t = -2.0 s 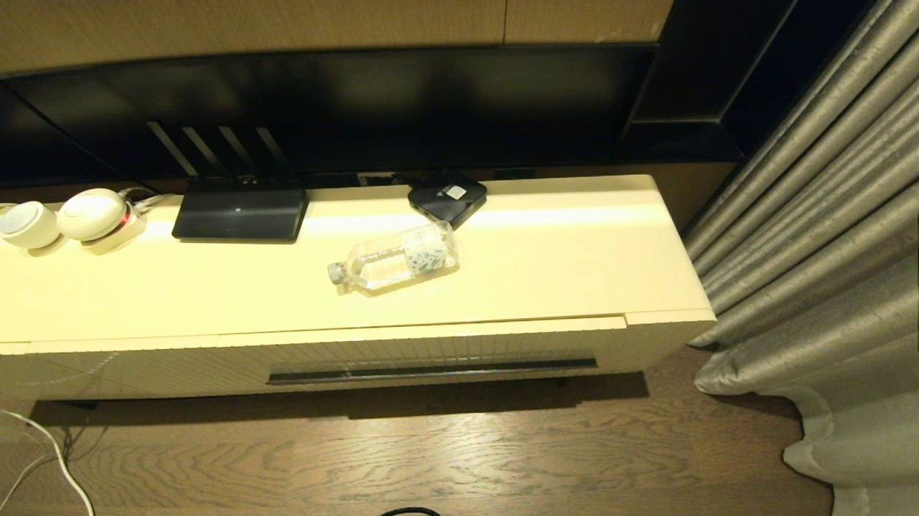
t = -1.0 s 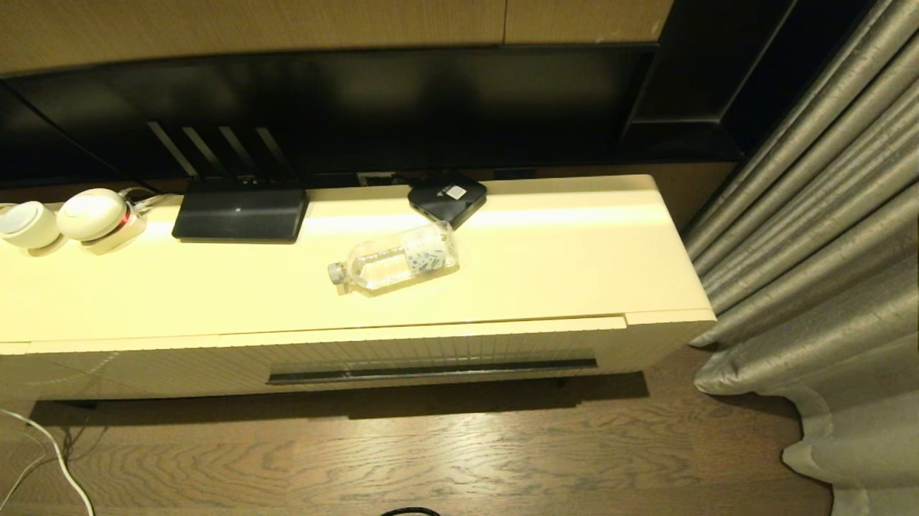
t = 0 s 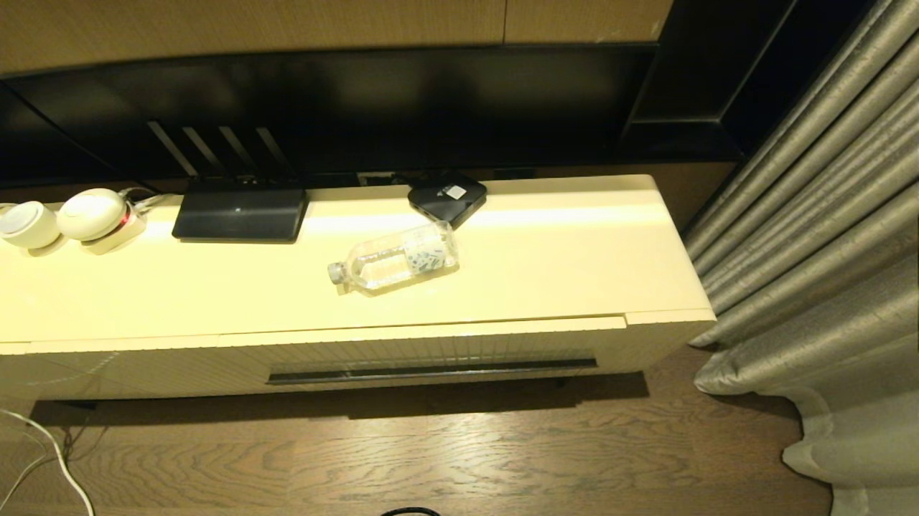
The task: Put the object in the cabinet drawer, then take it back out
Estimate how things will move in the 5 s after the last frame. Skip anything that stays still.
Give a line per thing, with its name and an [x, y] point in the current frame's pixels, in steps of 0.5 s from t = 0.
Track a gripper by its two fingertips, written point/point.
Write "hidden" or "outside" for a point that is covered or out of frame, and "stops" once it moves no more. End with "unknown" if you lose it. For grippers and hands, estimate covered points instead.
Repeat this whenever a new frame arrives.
robot's left gripper: outside outside [88, 250]/[90, 251] [227, 353]/[227, 354] [244, 411]/[244, 413] [293, 428]/[294, 430] [338, 417]/[338, 419] [370, 421]/[370, 422] [379, 422]/[380, 431] [384, 406]/[392, 454] [387, 382]/[387, 444]

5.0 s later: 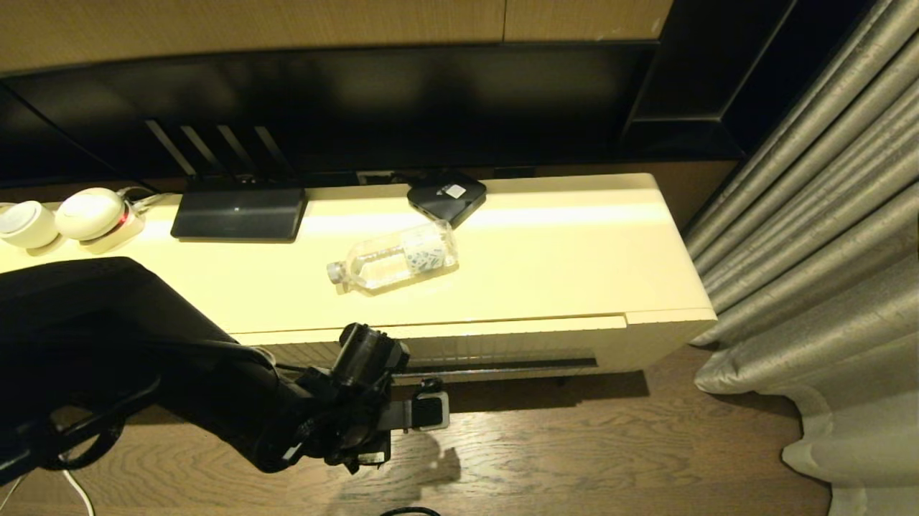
robot's left gripper: [387, 382]/[387, 444] [375, 391]/[369, 461] [381, 382]/[380, 449] [388, 389]/[395, 455] [393, 382]/[394, 447] [394, 368]/[389, 432] [395, 366]/[390, 429] [398, 367]/[393, 428] [398, 371]/[391, 433] [397, 379]/[389, 443] [395, 383]/[385, 450]

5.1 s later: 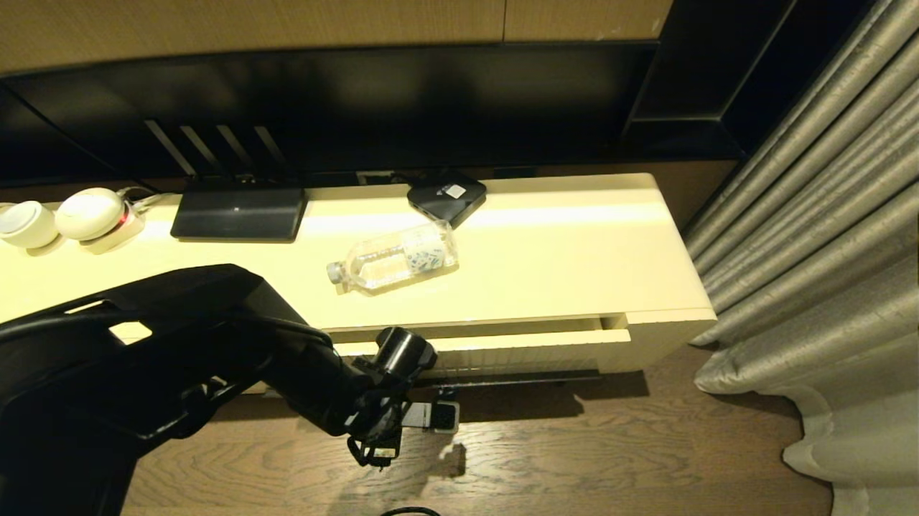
robot's left gripper: [395, 384]/[385, 451] [397, 394]/[385, 463] [398, 382]/[392, 458] [366, 354]/[378, 388] [309, 331]/[310, 332] [359, 318]/[360, 318] [391, 327]/[392, 327] [394, 331]/[395, 331] [401, 327]/[402, 327] [404, 332]/[405, 332] [410, 355]/[411, 355]

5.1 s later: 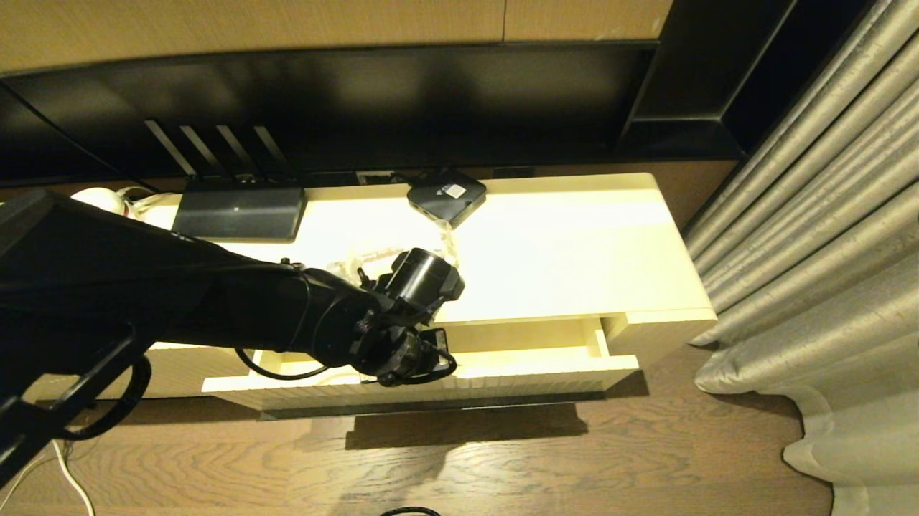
cream cabinet drawer with dark handle: [425, 371] [426, 384] [427, 393] [427, 402] [427, 413] stops
robot's left gripper: [412, 360]/[413, 360] [414, 392]/[415, 391] [413, 422]/[414, 422] [422, 446]/[424, 445] [418, 489]/[420, 489] [421, 484]/[423, 484] [429, 407]/[430, 406] [364, 350]/[366, 351] [281, 261]/[282, 263] [302, 239]/[308, 268] [345, 218]/[361, 277]

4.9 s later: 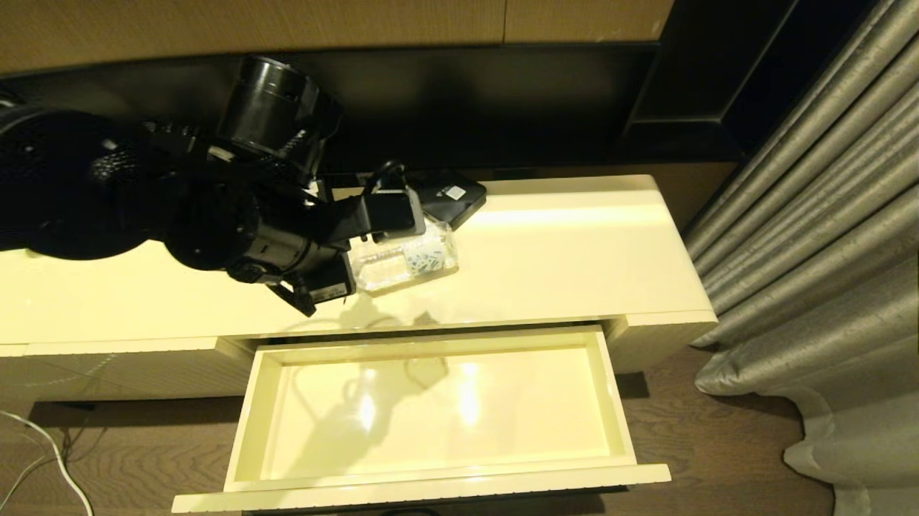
clear plastic water bottle: [398, 259] [398, 259] [398, 259] [397, 257] [395, 255] [394, 252] [391, 250] [389, 248] [386, 243] [377, 232] [384, 268]
robot's left gripper: [335, 223]/[348, 278] [360, 218]/[382, 279] [365, 221]/[389, 283] [367, 224]/[385, 286] [372, 216]/[389, 277] [372, 214]/[387, 274] [371, 219]/[385, 271] [372, 231]/[380, 260] [372, 227]/[380, 256] [363, 203]/[372, 235] [366, 239]/[372, 276]

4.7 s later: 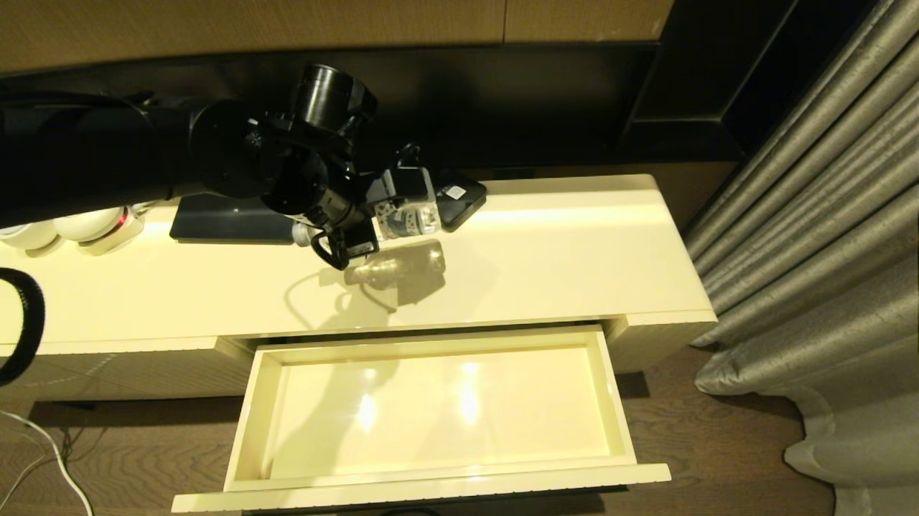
clear plastic water bottle: [370, 225] [395, 305] [423, 367] [438, 395] [442, 401] [445, 407] [445, 403] [445, 399] [443, 390] [443, 401] [445, 427]
robot's left gripper: [357, 205]/[365, 239] [379, 282]/[386, 321] [402, 345]/[408, 384] [423, 372]/[428, 408] [427, 381]/[431, 416] [431, 386]/[434, 420] [431, 388]/[434, 421] [428, 373]/[435, 424] [423, 337]/[433, 399] [392, 289]/[407, 359] [306, 264]/[313, 280]

